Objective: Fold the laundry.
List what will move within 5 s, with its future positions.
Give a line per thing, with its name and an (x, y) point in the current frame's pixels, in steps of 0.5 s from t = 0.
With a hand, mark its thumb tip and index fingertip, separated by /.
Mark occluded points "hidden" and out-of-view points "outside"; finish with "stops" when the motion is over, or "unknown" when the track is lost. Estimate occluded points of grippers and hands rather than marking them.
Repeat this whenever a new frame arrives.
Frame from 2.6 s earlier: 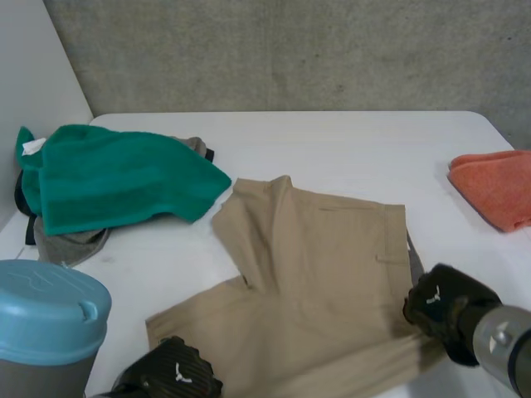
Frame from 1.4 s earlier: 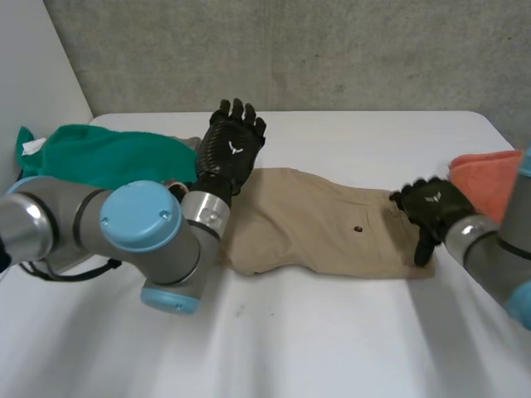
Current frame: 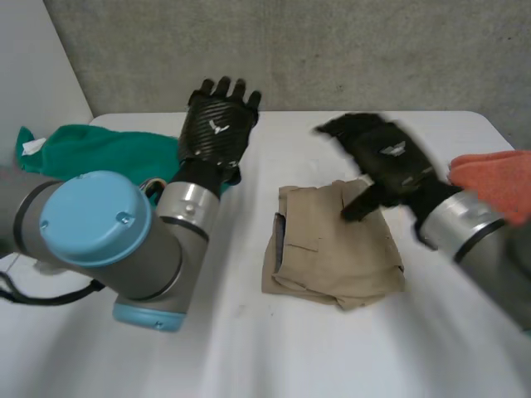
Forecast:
khaki shorts: (332, 246) (331, 247) (329, 248) (325, 247) (321, 245) (320, 226) (475, 85) (499, 176) stops
left robot hand: (236, 181)/(256, 94) (305, 252)/(333, 176) (293, 254)/(329, 174) (321, 201)/(379, 101) (326, 211)/(389, 113) (328, 216)/(390, 116) (344, 190)/(413, 77) (345, 211)/(414, 104) (354, 195)/(428, 77) (309, 172)/(372, 56) (153, 143)/(168, 77)
right robot hand: (344, 216)/(316, 129) (392, 246)/(371, 175) (375, 288)/(343, 220) (372, 304)/(335, 226) (361, 284)/(330, 219) (355, 235)/(338, 192) (516, 83)/(514, 35) outside outside outside (433, 232)/(397, 155)

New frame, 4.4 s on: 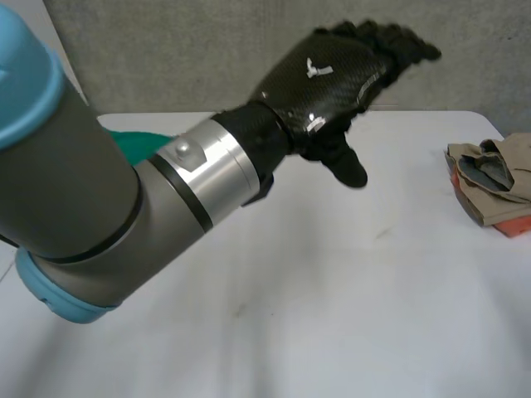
green towel: (116, 177) (119, 175) (169, 185) (361, 279) (361, 289) (363, 290) (367, 245) (352, 229) (338, 214) (324, 199) (333, 205)
left robot hand: (361, 182)/(439, 55) (154, 141)/(170, 68) (183, 164)/(197, 114) (340, 239)/(373, 158) (231, 218)/(267, 157) (242, 221)/(263, 187) (226, 172)/(239, 141) (224, 181)/(237, 150) (222, 190)/(235, 159) (220, 199)/(232, 167) (219, 193)/(231, 160)
right robot hand: outside (438, 215)/(404, 137) (424, 274)/(386, 200) (450, 235)/(431, 154) (382, 303)/(331, 219) (330, 298)/(304, 260) (394, 187)/(380, 139) (404, 195)/(388, 154) (413, 203)/(397, 169) (423, 211)/(405, 183) (427, 246)/(415, 201)

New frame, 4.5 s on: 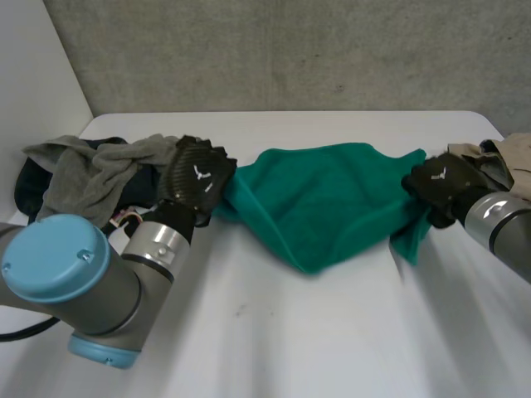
green towel: (324, 199) (333, 205) (343, 210) (322, 204) (310, 201) (305, 198) (313, 200) (329, 201) (319, 101) (310, 188) (313, 244)
left robot hand: (220, 199)/(232, 167) (219, 193)/(231, 160) (218, 188)/(230, 152) (180, 140)/(191, 97) (160, 117)/(168, 72) (159, 121)/(167, 77) (143, 159)/(155, 115) (162, 164)/(175, 129) (156, 110)/(165, 75) (149, 235)/(159, 207) (146, 243)/(157, 217)
right robot hand: (423, 211)/(405, 183) (427, 246)/(415, 201) (431, 280)/(426, 218) (401, 287)/(389, 226) (395, 295)/(379, 239) (415, 282)/(400, 239) (487, 195)/(471, 159) (504, 145)/(488, 114) (488, 97)/(476, 60) (485, 206)/(466, 175) (472, 216)/(454, 191)

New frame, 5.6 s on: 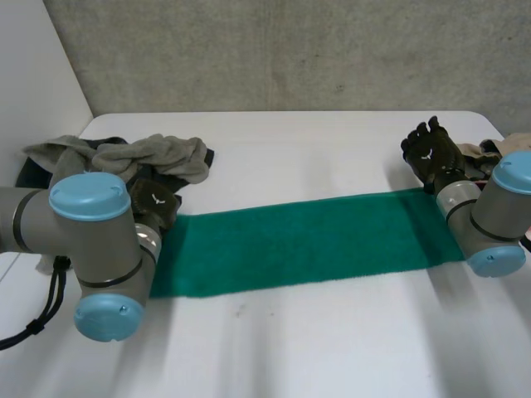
green towel: (309, 243) (309, 243) (348, 250) (359, 257) (335, 261) (308, 266) (270, 278) (275, 278) (270, 275) (267, 276) (264, 276)
left robot hand: (166, 230)/(178, 201) (168, 229)/(183, 173) (169, 230)/(189, 167) (173, 227)/(194, 160) (184, 226)/(207, 156) (191, 224)/(215, 151) (181, 217)/(205, 138) (257, 313)/(270, 232) (224, 300)/(244, 221) (265, 271)/(309, 188) (307, 242)/(374, 154)
right robot hand: (428, 189)/(404, 148) (479, 249)/(446, 193) outside outside outside (387, 286)/(360, 249) (292, 294)/(242, 222) (318, 287)/(290, 216) (336, 282)/(303, 211) (315, 304)/(280, 235) (295, 327)/(256, 260)

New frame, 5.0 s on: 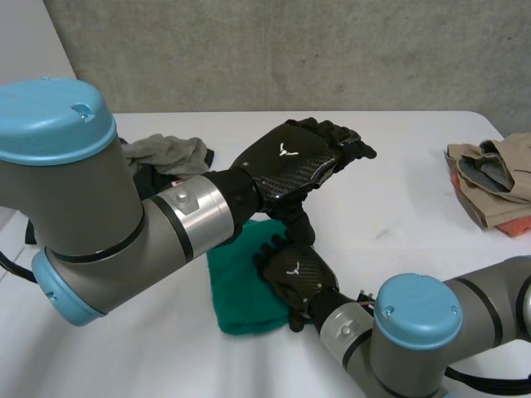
green towel: (264, 276) (357, 189) (450, 102) (509, 76) (515, 143) (512, 154) stops
gray towel: (104, 191) (104, 191) (104, 191) (104, 191) (104, 191) (104, 191) (104, 190) (130, 192) (192, 201) (255, 210) (266, 212)
left robot hand: (307, 242)/(374, 154) (301, 229)/(365, 141) (294, 217)/(356, 127) (292, 213)/(354, 123) (297, 222)/(360, 132) (244, 188)/(291, 96) (127, 151)/(138, 85) (113, 190)/(122, 153) (151, 198)/(163, 145) (188, 206)/(204, 137) (235, 227)/(251, 174)
right robot hand: (295, 327)/(256, 260) outside outside outside outside outside (452, 198)/(418, 117) (406, 270)/(359, 202) (395, 239)/(350, 175) (385, 209)/(340, 147) (340, 209)/(304, 169)

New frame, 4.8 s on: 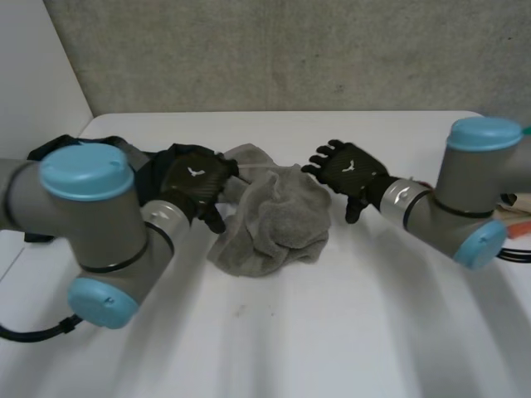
gray towel: (267, 211) (265, 212) (317, 238) (317, 245) (321, 124) (307, 208) (303, 248) (304, 253) (306, 256) (308, 258) (305, 213)
left robot hand: (220, 230)/(236, 167) (259, 224)/(273, 184) (227, 201)/(246, 124) (272, 239)/(289, 192) (252, 76)/(261, 44) (235, 229)/(243, 201) (226, 253)/(257, 203) (224, 243)/(257, 192) (224, 238)/(252, 194) (224, 233)/(247, 195) (170, 185)/(189, 135)
right robot hand: (350, 220)/(303, 169) (325, 192)/(305, 170) (373, 189)/(349, 161) (375, 215)/(349, 189) (395, 74)/(384, 42) (382, 208)/(367, 181) (376, 264)/(358, 241) (369, 258)/(352, 237) (362, 246)/(346, 228) (354, 234)/(339, 219) (433, 192)/(409, 166)

